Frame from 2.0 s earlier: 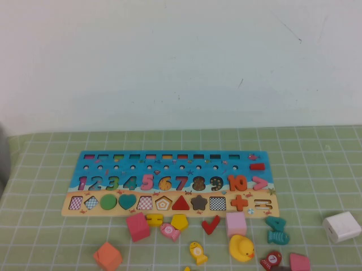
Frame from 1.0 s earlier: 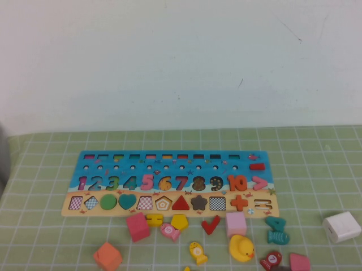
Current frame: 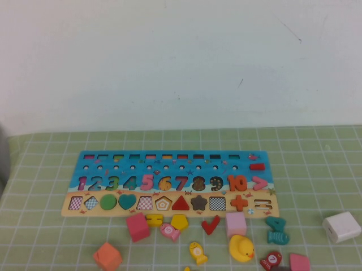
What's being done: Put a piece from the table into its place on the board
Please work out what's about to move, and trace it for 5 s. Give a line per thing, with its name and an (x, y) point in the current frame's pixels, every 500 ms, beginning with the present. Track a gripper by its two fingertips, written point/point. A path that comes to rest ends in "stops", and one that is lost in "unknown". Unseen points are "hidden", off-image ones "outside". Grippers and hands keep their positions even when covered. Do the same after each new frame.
yellow number 6 piece: (187, 270) (187, 270) (187, 270) hidden hidden hidden hidden hidden hidden hidden (162, 171)
robot's right gripper: outside outside (278, 246)/(278, 246) (205, 261)/(205, 261) outside outside/(199, 259) outside/(202, 268) outside outside (149, 215)/(160, 205) (152, 172)/(165, 170)

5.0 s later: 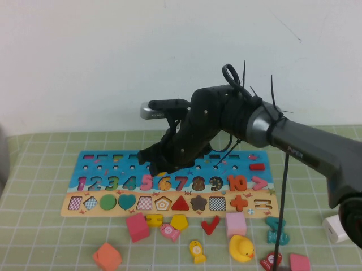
yellow number 6 piece: (162, 171) (163, 182) stops
robot's right gripper: (152, 172)/(165, 170) (155, 184)/(168, 183) (159, 180)/(171, 179) (158, 183)/(170, 184) (159, 183)/(171, 183) (158, 183)/(173, 183) (153, 171)/(166, 176) (157, 172)/(161, 173) (162, 176)/(163, 176) (175, 104)/(176, 103) (255, 148)/(256, 145)

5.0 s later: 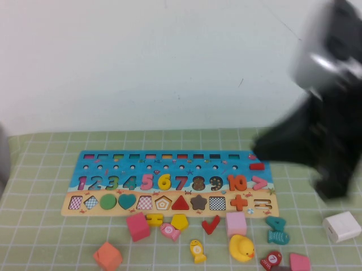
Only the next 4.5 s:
robot's right gripper: (255, 148)/(256, 145) outside outside outside outside outside stops

